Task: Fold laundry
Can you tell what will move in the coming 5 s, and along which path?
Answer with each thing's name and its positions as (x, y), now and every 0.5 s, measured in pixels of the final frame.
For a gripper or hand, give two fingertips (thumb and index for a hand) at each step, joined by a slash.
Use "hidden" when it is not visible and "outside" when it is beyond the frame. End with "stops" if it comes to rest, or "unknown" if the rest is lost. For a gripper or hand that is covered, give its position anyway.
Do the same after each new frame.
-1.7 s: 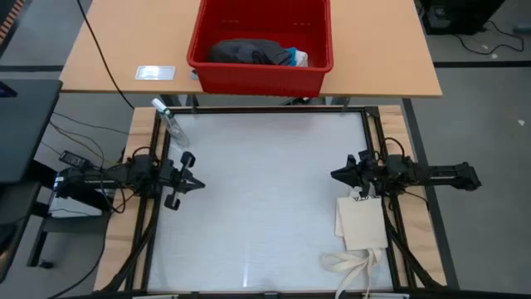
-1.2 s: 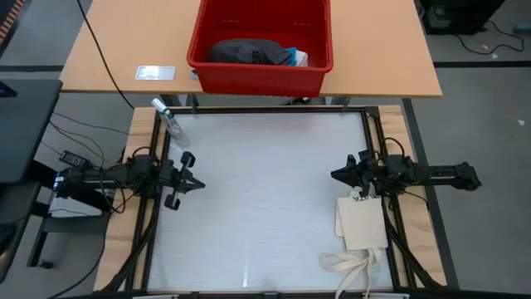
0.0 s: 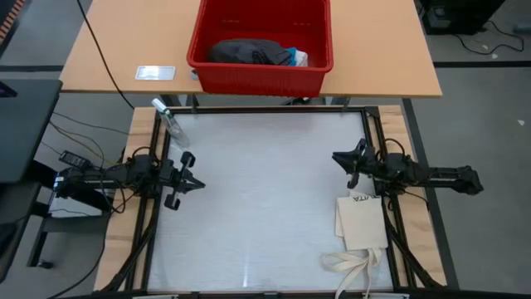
red plastic bin: (262, 40) (262, 40) (262, 40) (262, 40) (262, 40) (262, 40) (262, 40) (263, 45) (264, 53) (265, 61) (266, 64)
dark grey shorts: (248, 53) (248, 53) (248, 53) (248, 53) (248, 53) (248, 53) (248, 53) (250, 57) (253, 65) (256, 72) (257, 75)
bright blue garment: (284, 57) (284, 57) (284, 57) (284, 57) (284, 57) (284, 57) (284, 57) (285, 61) (287, 68) (289, 74) (290, 77)
white garment: (301, 59) (301, 59) (301, 59) (301, 59) (301, 59) (301, 59) (301, 59) (302, 63) (304, 69) (307, 75) (307, 78)
hand on the left: outside outside outside outside outside (191, 294)/(185, 281) (187, 275)/(181, 256) (189, 269)/(182, 248) (196, 280)/(189, 262) (203, 292)/(196, 275) (212, 284)/(206, 267)
robot's left gripper: (206, 187)/(206, 188) (205, 161)/(205, 162) (209, 155)/(209, 156) (223, 120)/(223, 120) (234, 86)/(235, 87) (231, 76)/(232, 77) (223, 64)/(225, 67) (224, 55)/(227, 68) (227, 69)/(229, 77) (239, 87)/(241, 93) (241, 72)/(245, 82)
robot's right gripper: (332, 156)/(332, 153) (342, 134)/(342, 134) (335, 128)/(335, 128) (303, 101)/(305, 100) (296, 78)/(302, 73) (298, 76)/(304, 68) (304, 66)/(309, 57) (304, 75)/(307, 65) (310, 79)/(312, 74) (319, 92)/(322, 85) (319, 86)/(326, 80)

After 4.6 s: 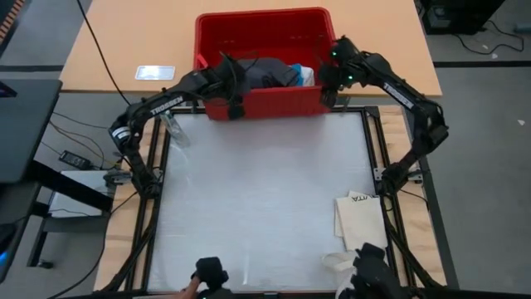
dark grey shorts: (256, 73) (257, 75) (257, 79) (252, 68) (250, 50) (240, 53) (246, 86) (253, 112) (259, 138) (266, 164) (265, 176)
yellow garment: hidden hidden (225, 96) (224, 83) (223, 76) hidden hidden hidden hidden hidden (223, 76)
hand on the left: (204, 294)/(197, 278) (214, 281)/(208, 264) (216, 271)/(211, 255) (214, 263)/(211, 239) (205, 278)/(197, 250) outside outside outside outside outside outside
robot's left gripper: (238, 88)/(241, 95) (246, 67)/(251, 77) (255, 80)/(257, 89) (252, 64)/(252, 64) (247, 21)/(247, 21) (231, 26)/(231, 26) (243, 50)/(243, 50) (246, 72)/(246, 72) (253, 89)/(253, 90) (247, 109)/(249, 122) (248, 155)/(251, 164)
robot's right gripper: (319, 93)/(323, 85) (318, 83)/(325, 77) (314, 84)/(321, 78) (314, 75)/(320, 71) (313, 68)/(318, 65) (306, 67)/(310, 64) (293, 81)/(296, 78) (274, 100)/(277, 85) (261, 129)/(262, 123) (307, 156)/(308, 155) (295, 189)/(296, 188)

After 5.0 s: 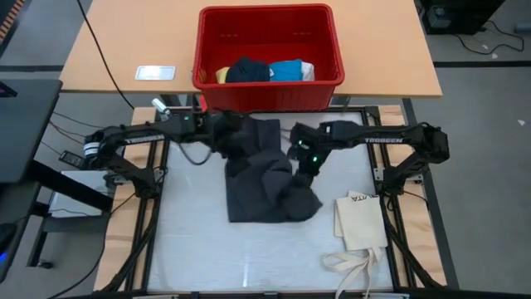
navy garment: (247, 71) (247, 71) (247, 71) (247, 71) (247, 67) (246, 60) stops
yellow garment: (223, 76) (223, 76) (223, 76) (223, 76) (223, 71) (222, 62) stops
robot's left gripper: (248, 154)/(251, 163) (240, 164)/(246, 173) (236, 172)/(242, 181) (237, 153)/(242, 158) (230, 98)/(234, 102) (238, 115)/(240, 119) (228, 188)/(227, 194) (234, 201)/(231, 213) (242, 209)/(240, 217) (221, 206)/(221, 207) (209, 207)/(209, 209)
robot's right gripper: (296, 185)/(296, 184) (305, 180)/(307, 177) (314, 178)/(316, 174) (316, 131)/(323, 124) (302, 96)/(308, 92) (293, 118)/(298, 114) (309, 174)/(310, 166) (320, 202)/(319, 193) (320, 198)/(321, 189) (294, 199)/(294, 198) (307, 224)/(307, 212)

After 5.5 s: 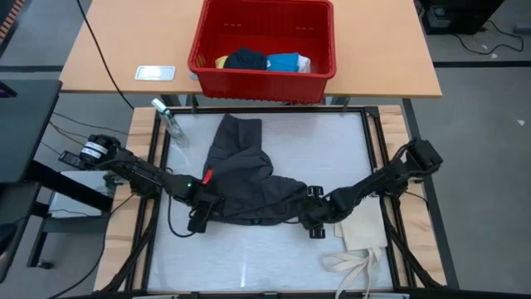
dark grey shorts: (250, 181) (249, 184) (256, 218) (259, 227) (259, 213) (260, 203) (266, 206) (267, 210) (269, 214) (270, 216) (277, 219)
robot's left gripper: (212, 206)/(209, 217) (218, 216)/(217, 219) (206, 216)/(206, 217) (206, 164)/(206, 165) (234, 159)/(233, 161) (271, 187)/(270, 188) (266, 192)/(264, 194) (247, 212)/(246, 212) (236, 221)/(236, 222) (241, 221)/(241, 223) (256, 227)/(256, 228)
robot's right gripper: (306, 217)/(307, 205) (309, 214)/(310, 213) (327, 238)/(327, 238) (328, 185)/(328, 185) (301, 200)/(301, 200) (279, 186)/(278, 180) (289, 179)/(289, 166) (285, 207)/(284, 195) (269, 216)/(265, 205) (261, 218)/(259, 216) (276, 212)/(276, 212)

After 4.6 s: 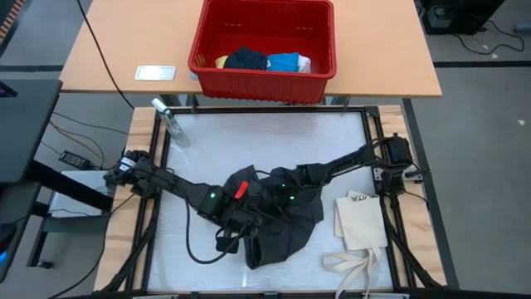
dark grey shorts: (270, 216) (276, 217) (271, 210) (269, 205) (269, 198) (268, 191) (276, 167) (291, 136) (300, 133) (295, 134) (283, 127)
robot's left gripper: (242, 222)/(242, 223) (257, 225)/(257, 226) (265, 215)/(264, 215) (274, 217)/(273, 217) (276, 214)/(275, 215) (271, 207)/(269, 208) (230, 162)/(234, 171) (224, 129)/(235, 147) (271, 132)/(279, 154) (277, 118)/(279, 125) (267, 91)/(269, 96)
robot's right gripper: (266, 223)/(266, 222) (275, 207)/(274, 206) (272, 202)/(271, 200) (272, 200)/(265, 190) (271, 215)/(262, 206) (266, 203)/(266, 202) (283, 137)/(283, 136) (313, 113)/(313, 112) (321, 102)/(321, 102) (319, 111)/(319, 111) (323, 87)/(324, 86)

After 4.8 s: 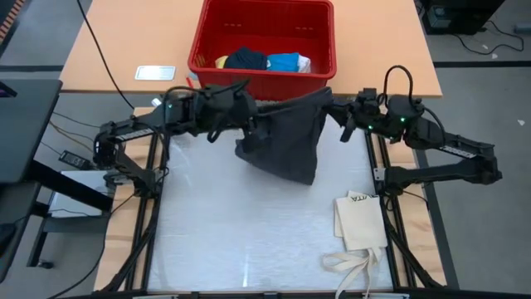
dark grey shorts: (284, 139) (282, 109) (270, 171) (271, 205) (272, 213) (273, 222) (273, 227) (273, 227) (273, 227) (274, 222) (276, 215)
robot's left gripper: (269, 109)/(271, 113) (261, 80)/(263, 85) (239, 185)/(242, 192) (231, 215)/(231, 224) (227, 217)/(228, 227) (229, 199)/(232, 208) (241, 191)/(245, 197) (241, 192)/(246, 198) (234, 180)/(238, 185) (237, 186)/(240, 192) (237, 197)/(240, 202)
robot's right gripper: (323, 103)/(323, 102) (320, 83)/(321, 82) (292, 191)/(292, 190) (300, 259)/(300, 255) (311, 282)/(310, 274) (284, 216)/(288, 210) (283, 188)/(287, 183) (286, 201)/(289, 195) (291, 165)/(295, 161) (296, 180)/(298, 176) (300, 186)/(303, 184)

